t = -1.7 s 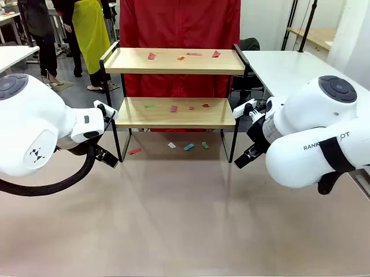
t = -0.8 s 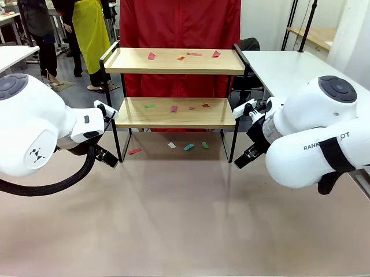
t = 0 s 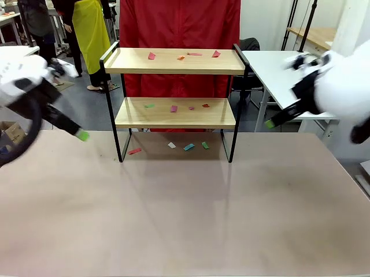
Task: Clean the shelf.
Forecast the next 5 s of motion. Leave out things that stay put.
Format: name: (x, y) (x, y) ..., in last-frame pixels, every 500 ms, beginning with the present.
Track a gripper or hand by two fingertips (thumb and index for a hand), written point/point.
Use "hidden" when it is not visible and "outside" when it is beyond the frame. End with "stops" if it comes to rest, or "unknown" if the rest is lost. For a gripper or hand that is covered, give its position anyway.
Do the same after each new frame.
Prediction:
turquoise microfiber duster: hidden hidden hidden hidden hidden hidden hidden hidden hidden (121, 108) (114, 94)
human hand: outside outside outside outside outside outside outside outside outside (113, 110)/(108, 117) (105, 96)/(100, 102)
robot's left gripper: (92, 140)/(77, 129) (46, 129)/(45, 114) (45, 131)/(44, 116) (37, 123)/(36, 108) (14, 114)/(23, 98) (15, 111)/(25, 98) (13, 110)/(22, 96) stops
robot's right gripper: (286, 118)/(266, 128) (330, 106)/(317, 115) (331, 107)/(319, 117) (343, 97)/(330, 105) (350, 93)/(342, 101) stops

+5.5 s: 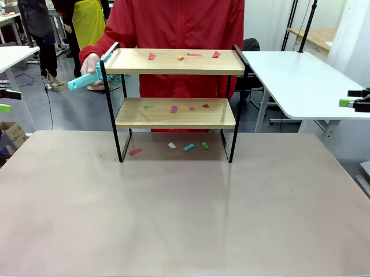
turquoise microfiber duster: (103, 72) (102, 69) (100, 67) (98, 66) stops
human hand: (91, 73)/(86, 78) (91, 71)/(86, 77) (90, 69)/(86, 75) (87, 69)/(82, 75) (84, 70)/(80, 77) stops
robot's left gripper: (13, 109)/(23, 95) (13, 109)/(23, 95) (13, 109)/(23, 95) (1, 85)/(11, 74) outside (56, 53)/(39, 43) (79, 82)/(53, 74) (82, 82)/(56, 74) (88, 83)/(61, 77) (86, 87)/(58, 80) (77, 89)/(70, 87)

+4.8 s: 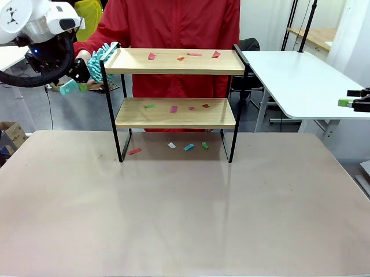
turquoise microfiber duster: (95, 68) (95, 67) (95, 66) (93, 70) (90, 72) (80, 73) (54, 76) (38, 93) (27, 120) (25, 157) (26, 165)
human hand: (86, 72)/(82, 79) (85, 71)/(81, 78) (84, 71)/(80, 78) (86, 77)/(88, 88) (129, 105)/(124, 111) outside outside outside outside outside outside
robot's left gripper: (79, 90)/(69, 87) (74, 88)/(73, 88) (77, 88)/(73, 87) (76, 89)/(72, 89) (78, 90)/(74, 89) (51, 84)/(48, 83) outside outside outside outside outside

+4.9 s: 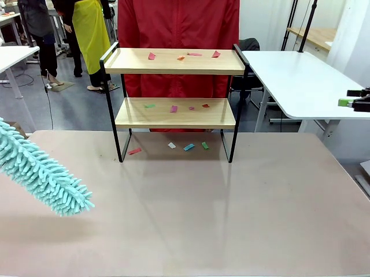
turquoise microfiber duster: (26, 166) (26, 164) (26, 164) (26, 164) (26, 164) (32, 163) (69, 155) (131, 150) (150, 141) (163, 140) (168, 149)
robot's left gripper: outside outside outside outside outside outside outside (60, 128)/(62, 124) (96, 139)/(95, 134) (101, 142)/(100, 138) (111, 156)/(110, 152)

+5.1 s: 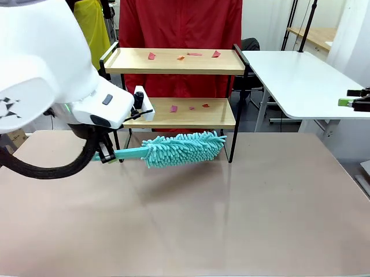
turquoise microfiber duster: (169, 151) (177, 150) (182, 149) (189, 148) (197, 147) (201, 147) (204, 147) (208, 147) (212, 154) (214, 157) (211, 156)
robot's left gripper: (115, 160)/(114, 156) (139, 175)/(136, 172) (160, 176)/(156, 174) (175, 173)/(171, 172) (189, 173)/(185, 172) (189, 174)/(185, 174) (196, 172)/(192, 171) (204, 175)/(200, 175) (211, 187)/(208, 187) (216, 191)/(212, 191) (215, 189)/(211, 189)

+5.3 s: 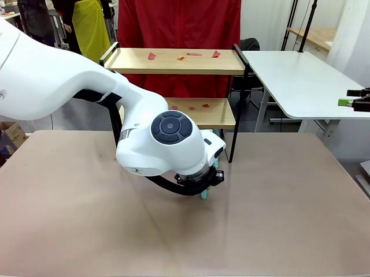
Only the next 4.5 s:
turquoise microfiber duster: (208, 155) (193, 154) (178, 154) (157, 154) (133, 154) (125, 152) (128, 151) (142, 154) (161, 159) (174, 172)
robot's left gripper: (211, 188)/(207, 188) (198, 188)/(194, 188) (181, 189)/(178, 189) (162, 188)/(158, 189) (125, 190)/(120, 190) (114, 184)/(109, 184) (116, 184)/(111, 184) (130, 177)/(126, 177) (141, 185)/(137, 183) (138, 191)/(135, 189)

